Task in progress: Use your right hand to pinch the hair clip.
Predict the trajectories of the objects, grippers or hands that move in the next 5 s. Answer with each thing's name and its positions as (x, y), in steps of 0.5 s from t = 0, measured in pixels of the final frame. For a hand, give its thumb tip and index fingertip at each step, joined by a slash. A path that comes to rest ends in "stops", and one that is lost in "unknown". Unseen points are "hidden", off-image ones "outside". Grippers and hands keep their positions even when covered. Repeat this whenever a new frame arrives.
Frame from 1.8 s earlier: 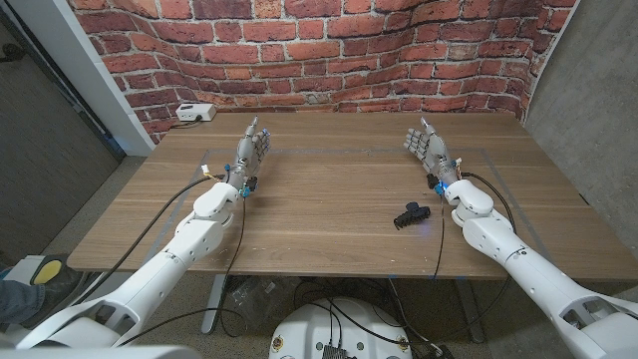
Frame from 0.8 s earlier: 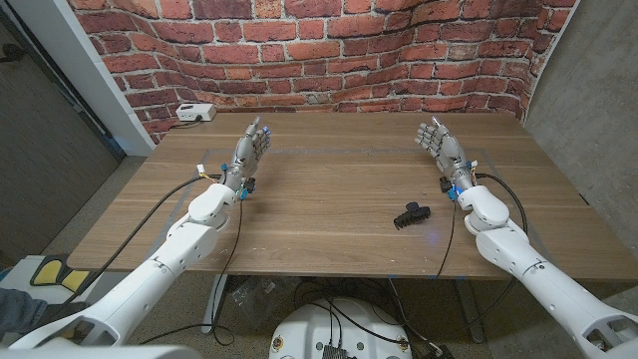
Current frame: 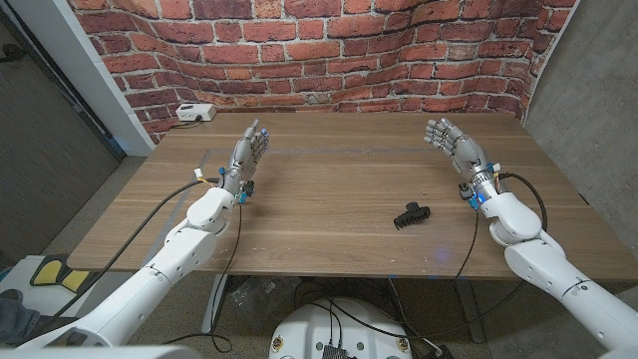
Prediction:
right robot hand: (443, 120)/(430, 123) (443, 123)/(431, 124) (438, 130)/(428, 128) (433, 137)/(427, 132) (430, 147)/(426, 136) (426, 157)/(425, 139) (424, 167)/(425, 142) (421, 174)/(423, 146) (420, 184)/(419, 154) (420, 192)/(414, 161) (421, 197)/(412, 164)

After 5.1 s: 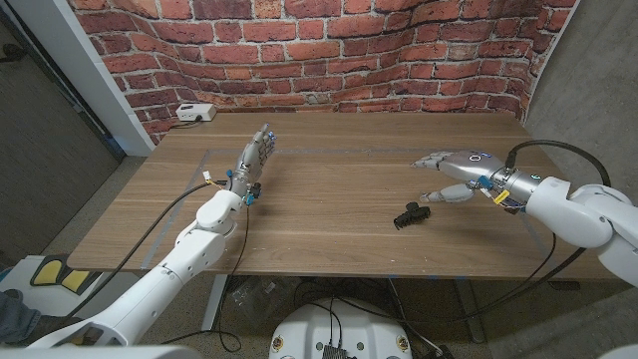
left robot hand: (266, 125)/(272, 134) (267, 126)/(273, 134) (268, 126)/(274, 134) (268, 127)/(274, 135) (269, 129)/(274, 138) (269, 131)/(274, 140) (270, 133)/(275, 142) stops
right robot hand: (421, 197)/(412, 165) (422, 207)/(410, 171) (422, 214)/(410, 178) (421, 218)/(409, 183) (421, 219)/(409, 189) (420, 221)/(409, 194) (419, 221)/(408, 197) stops

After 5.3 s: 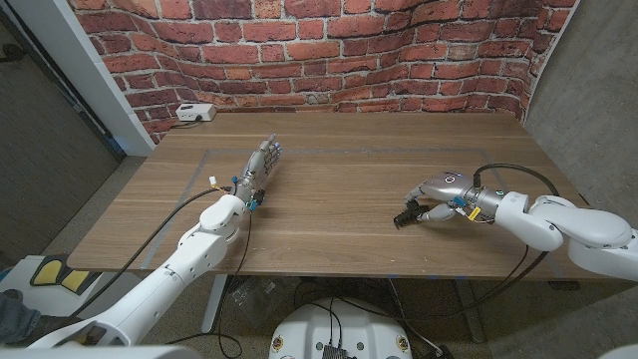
black claw hair clip: (411, 214) (410, 206) (409, 198) (407, 193) (403, 191) (402, 189) (404, 187) (404, 186) stops
right robot hand: (418, 218)/(408, 201) (418, 210)/(407, 194) (418, 202)/(406, 186) (418, 197)/(405, 181) (415, 195)/(403, 179) (414, 192)/(405, 177) (413, 187)/(406, 175) (412, 185)/(406, 174) stops

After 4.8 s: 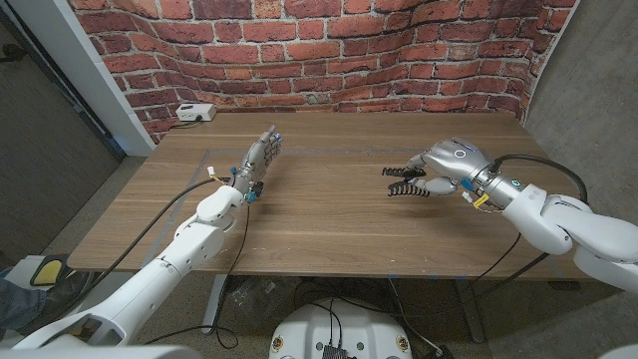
black claw hair clip: (406, 182) (407, 182) (409, 183) (406, 184) (406, 186) (407, 188) (408, 191) (409, 194) (410, 200) (409, 206) (408, 211)
right robot hand: (413, 182)/(408, 171) (415, 182)/(410, 171) (417, 182)/(412, 171) (416, 184)/(409, 172) (417, 187)/(409, 172) (419, 189)/(409, 173) (420, 193)/(410, 176) (420, 197)/(410, 179) (420, 203)/(410, 187) (417, 209)/(410, 193) (414, 215)/(408, 198)

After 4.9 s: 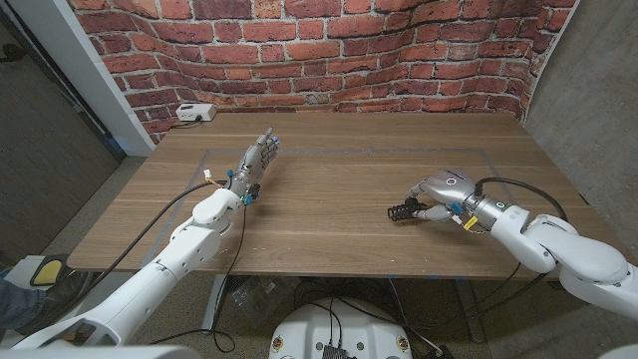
left robot hand: (271, 129)/(276, 139) (272, 130)/(277, 140) (273, 130)/(278, 140) (274, 131)/(278, 141) (273, 131)/(277, 141) (272, 130)/(276, 139) (271, 129)/(276, 138) (272, 127)/(277, 138) (273, 123)/(277, 133) (272, 121)/(277, 130) (270, 115)/(276, 124)
right robot hand: (415, 213)/(409, 197) (412, 219)/(406, 202) (411, 223)/(404, 205) (411, 224)/(403, 205) (411, 225)/(402, 199) (410, 224)/(400, 192) (405, 219)/(398, 186) (401, 206)/(396, 175) (395, 177)/(399, 152) (396, 155)/(402, 138) (401, 134)/(403, 128)

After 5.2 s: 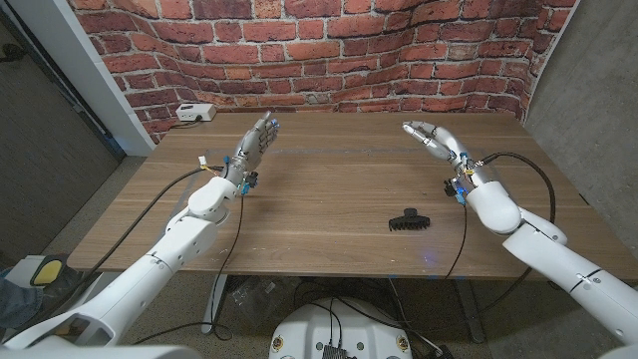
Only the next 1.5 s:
right robot hand: (404, 126)/(404, 124) (419, 117)/(412, 121) (431, 113)/(415, 123) (433, 115)/(415, 125)

